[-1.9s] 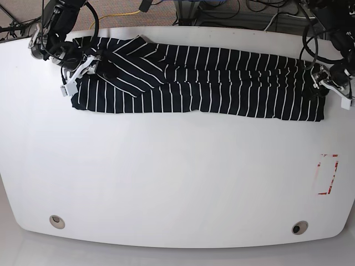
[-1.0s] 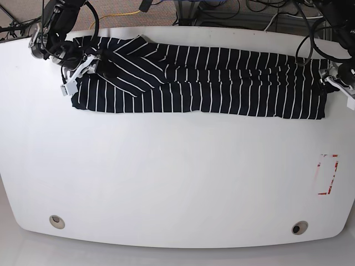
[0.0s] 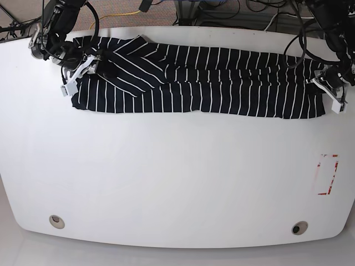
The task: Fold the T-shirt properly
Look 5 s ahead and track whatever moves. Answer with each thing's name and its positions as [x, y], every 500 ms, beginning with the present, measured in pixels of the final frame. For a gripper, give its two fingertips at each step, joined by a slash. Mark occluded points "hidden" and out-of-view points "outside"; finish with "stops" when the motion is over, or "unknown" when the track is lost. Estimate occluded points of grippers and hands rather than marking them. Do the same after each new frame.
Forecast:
dark T-shirt with white stripes: [197, 80] [177, 80] [166, 79] [165, 79] [165, 79] [164, 79] [164, 79] [168, 89] [174, 104] [196, 108] [204, 105]
robot's left gripper: [314, 99]/[313, 99] [256, 101]/[254, 100] [214, 95]/[210, 91] [190, 109]/[180, 99] [251, 102]/[241, 95] [254, 92]/[244, 87] [253, 92]/[243, 88] [238, 96]/[228, 93] [243, 96]/[234, 94] [245, 92]/[235, 91] [245, 92]/[235, 91]
robot's right gripper: [114, 76]/[102, 77] [114, 78]/[102, 79] [115, 80]/[102, 80] [114, 81]/[101, 81] [100, 98]/[84, 100] [76, 92]/[62, 86] [105, 89]/[90, 87] [99, 98]/[98, 98] [110, 126]/[109, 126] [168, 126]/[167, 126] [199, 124]/[197, 124]

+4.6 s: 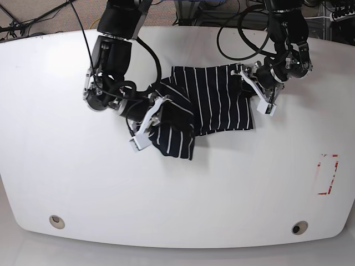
dark T-shirt with white stripes: [200, 108] [205, 104] [203, 103] [201, 103] stops
robot's left gripper: [245, 93]/[235, 91] [245, 92]/[235, 91] [250, 93]/[243, 91] [307, 102]/[300, 101] [293, 99]/[285, 96] [275, 89]/[268, 85] [297, 85]/[290, 83] [296, 83]/[288, 81] [296, 83]/[288, 80] [281, 81]/[273, 78] [238, 89]/[231, 83]
robot's right gripper: [179, 131]/[178, 132] [207, 121]/[204, 123] [233, 109]/[216, 127] [249, 81]/[235, 104] [208, 104]/[188, 125] [230, 92]/[213, 119] [244, 102]/[232, 120] [243, 116]/[242, 117] [245, 135]/[244, 136] [253, 136]/[245, 143] [221, 150]/[205, 159]

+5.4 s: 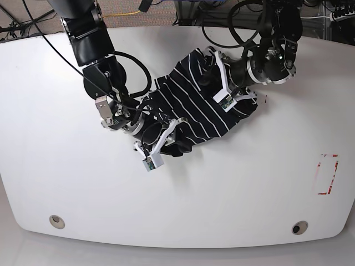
dark T-shirt with white stripes: [199, 100] [199, 100] [202, 99] [215, 101] [234, 111] [241, 112] [243, 111] [242, 110] [242, 110] [254, 111] [275, 112]
robot's left gripper: [209, 95]/[202, 88] [206, 82]/[199, 75] [204, 88]/[198, 81] [245, 102]/[239, 95] [290, 139]/[284, 131] [259, 111]/[251, 105] [262, 93]/[255, 87] [296, 115]/[288, 109] [273, 144]/[253, 141] [260, 123]/[242, 128] [301, 120]/[281, 122]
robot's right gripper: [190, 153]/[183, 156] [188, 146]/[181, 149] [184, 146]/[178, 149] [179, 120]/[173, 124] [176, 110]/[170, 115] [207, 113]/[200, 119] [203, 117]/[197, 122] [194, 110]/[188, 116] [187, 110]/[181, 116] [181, 116]/[174, 121] [181, 117]/[174, 122]

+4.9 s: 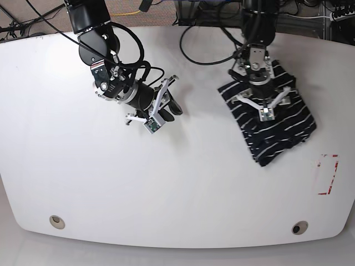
dark T-shirt with white stripes: [269, 112] [298, 112] [328, 112] [339, 111] [341, 108] stops
robot's left gripper: [282, 119]/[264, 122] [339, 126]/[319, 120] [351, 152]/[330, 146] [327, 98]/[306, 93] outside/[341, 80] outside/[336, 90] [294, 128]/[273, 126] [292, 99]/[269, 97] [279, 32]/[256, 28] outside outside
robot's right gripper: [181, 116]/[174, 121] [181, 117]/[174, 122] [179, 118]/[173, 123] [170, 123]/[163, 128] [172, 119]/[165, 123] [169, 123]/[162, 127] [136, 138]/[128, 141] [111, 90]/[103, 93] [112, 28]/[104, 30] outside outside

